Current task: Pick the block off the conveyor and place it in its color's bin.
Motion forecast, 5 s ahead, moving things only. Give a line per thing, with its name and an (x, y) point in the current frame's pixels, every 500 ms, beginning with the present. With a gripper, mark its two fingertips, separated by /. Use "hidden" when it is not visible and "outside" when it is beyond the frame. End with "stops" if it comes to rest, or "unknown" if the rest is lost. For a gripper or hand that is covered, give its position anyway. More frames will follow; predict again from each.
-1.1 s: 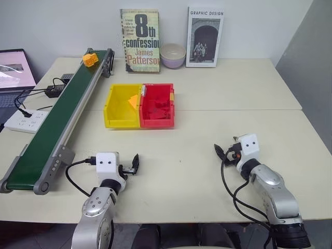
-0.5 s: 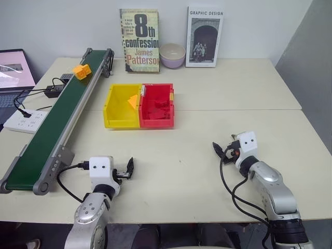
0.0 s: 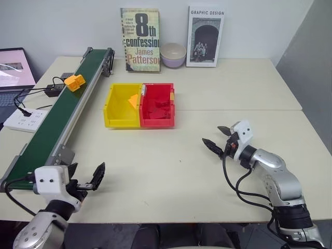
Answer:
orange-yellow toy block: (75, 82) (64, 96) (54, 112) (43, 131) (36, 145) (41, 140) (73, 114) (108, 96) (111, 99) (114, 102) (118, 105)
left gripper: (77, 163)/(104, 162) (46, 157)/(75, 153) (23, 150)/(53, 144) (25, 147)/(52, 143) (24, 146)/(48, 141) (31, 139)/(52, 136) (65, 110)/(84, 113) (102, 90)/(119, 97) (106, 93)/(121, 99) (102, 92)/(120, 98) (98, 91)/(119, 98)
right gripper: (202, 138)/(217, 127) (187, 141)/(196, 123) (177, 142)/(182, 119) (176, 143)/(180, 120) (175, 141)/(180, 119) (173, 137)/(179, 115) (173, 135)/(180, 114) (176, 128)/(186, 109) (179, 101)/(198, 84) (180, 107)/(197, 89) (180, 113)/(195, 95)

